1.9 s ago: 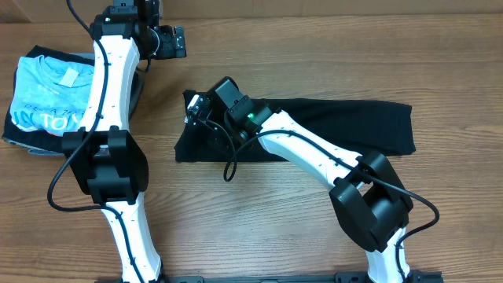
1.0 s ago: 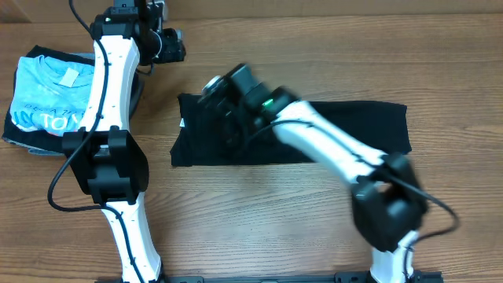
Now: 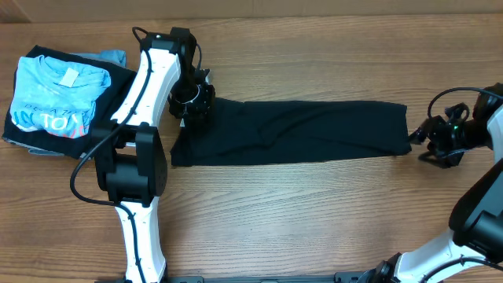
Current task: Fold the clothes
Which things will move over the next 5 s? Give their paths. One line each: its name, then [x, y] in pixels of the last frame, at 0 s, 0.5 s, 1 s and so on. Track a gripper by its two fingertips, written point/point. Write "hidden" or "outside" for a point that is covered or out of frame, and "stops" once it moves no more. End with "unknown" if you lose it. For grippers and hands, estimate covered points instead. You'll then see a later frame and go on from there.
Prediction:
robot's left gripper: [207, 122]/[207, 122] [207, 136]/[208, 136] [207, 135]/[208, 134] [202, 134]/[206, 133] [201, 136]/[206, 136] [200, 139]/[204, 138] [200, 139]/[204, 138] [199, 138]/[204, 138] [199, 138]/[204, 138] [200, 138]/[200, 138] [242, 80]/[242, 80]
robot's right gripper: [404, 142]/[418, 157] [388, 143]/[398, 153] [386, 148]/[397, 161] [393, 149]/[393, 149] [399, 142]/[399, 142] [418, 143]/[418, 143] [413, 149]/[413, 150] [412, 133]/[435, 146] [403, 134]/[419, 147] [395, 133]/[396, 133] [398, 116]/[399, 116]

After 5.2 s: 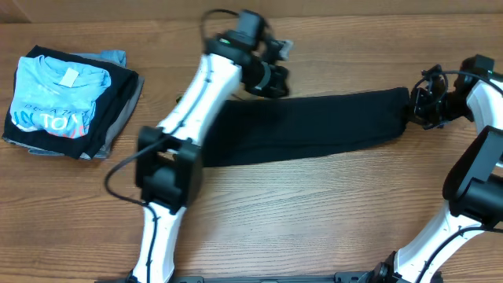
black garment: [288, 129] [279, 128] [269, 129] [261, 130] [255, 131] stops
robot's left gripper: [291, 93]/[291, 93] [307, 120]/[307, 120] [311, 122]/[311, 122] [289, 77]/[289, 77] [222, 56]/[222, 56] [219, 60]/[219, 60] [220, 66]/[220, 66] [255, 66]/[255, 66] [254, 69]/[254, 69] [257, 69]/[257, 69] [254, 77]/[254, 77]
robot's right gripper: [395, 114]/[395, 114] [370, 106]/[371, 106] [343, 107]/[343, 107] [321, 109]/[322, 109] [277, 112]/[278, 111] [268, 128]/[272, 124] [266, 130]/[273, 126] [269, 142]/[269, 142] [256, 140]/[256, 140] [268, 127]/[268, 127] [258, 138]/[258, 138]

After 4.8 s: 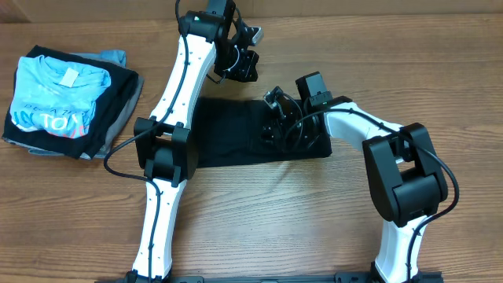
robot's left gripper: [256, 77]/[256, 77] [250, 80]/[250, 80] [262, 103]/[262, 103] [252, 113]/[252, 113] [250, 98]/[250, 98] [262, 132]/[262, 132] [256, 152]/[256, 152] [268, 110]/[270, 111] [259, 120]/[259, 120] stops
robot's right gripper: [257, 138]/[257, 138] [263, 129]/[263, 129] [330, 110]/[339, 112] [335, 112]/[349, 114] [333, 113]/[363, 116] [334, 114]/[363, 117] [334, 113]/[364, 117] [327, 119]/[353, 120] [314, 124]/[329, 122] [309, 119]/[319, 117] [312, 122]/[312, 122]

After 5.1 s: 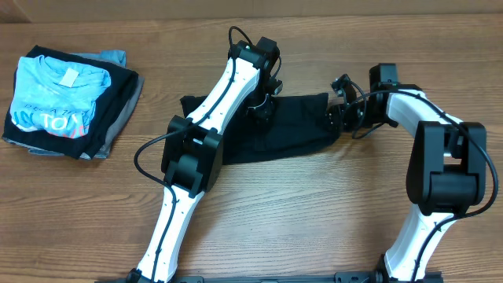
black garment: [257, 128] [257, 128] [257, 128] [269, 126] [299, 119] [311, 113] [305, 112] [296, 113] [287, 115] stops
robot's left gripper: [259, 123]/[259, 123] [257, 123]/[257, 123] [255, 124]/[255, 124] [253, 123]/[254, 124] [284, 71]/[285, 72] [226, 47]/[228, 47] [222, 46]/[225, 46] [220, 46]/[223, 46] [220, 49]/[223, 49] [247, 87]/[256, 87] [268, 95]/[280, 97]
robot's right gripper: [318, 124]/[321, 123] [320, 111]/[344, 107] [316, 109]/[338, 109] [312, 114]/[312, 114] [338, 111]/[339, 111] [364, 84]/[364, 84] [313, 88]/[314, 87] [275, 99]/[280, 97] [249, 99]/[273, 94] [366, 80]/[396, 93] [381, 82]/[411, 97]

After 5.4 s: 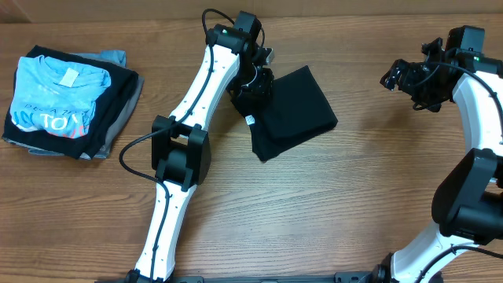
black garment: [285, 112] [274, 111] [268, 111] [263, 110] [256, 109] stops
robot's left gripper: [256, 95]/[270, 97] [248, 100]/[248, 100] [242, 99]/[242, 99] [236, 99]/[236, 99] [229, 101]/[229, 101] [220, 81]/[223, 82] [232, 74]/[232, 74] [233, 104]/[233, 104] [239, 96]/[239, 96] [250, 137]/[250, 137] [262, 61]/[262, 61]
robot's right gripper: [381, 83]/[411, 98] [381, 84]/[411, 98] [374, 84]/[374, 84] [290, 102]/[290, 102] [281, 122]/[281, 122] stops

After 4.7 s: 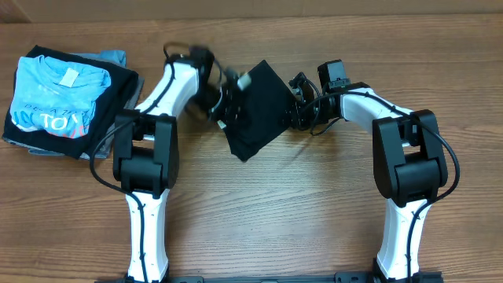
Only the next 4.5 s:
black garment: [253, 109] [253, 111] [252, 112] [252, 112] [252, 112] [252, 112] [258, 111] [260, 107] [225, 85] [131, 44]
robot's left gripper: [252, 116]/[252, 116] [271, 77]/[271, 77] [248, 57]/[248, 57] [227, 103]/[227, 103] [175, 100]/[179, 98] [187, 125]/[208, 110] [240, 123]/[262, 113] [256, 126]/[258, 126] [224, 86]/[226, 86] [116, 58]/[118, 56]
robot's right gripper: [280, 122]/[280, 122] [280, 122]/[280, 122] [280, 123]/[281, 123] [280, 122]/[280, 122] [280, 122]/[280, 122] [280, 122]/[280, 122] [280, 122]/[280, 122] [286, 120]/[287, 120] [374, 77]/[401, 91] [384, 76]/[410, 91]

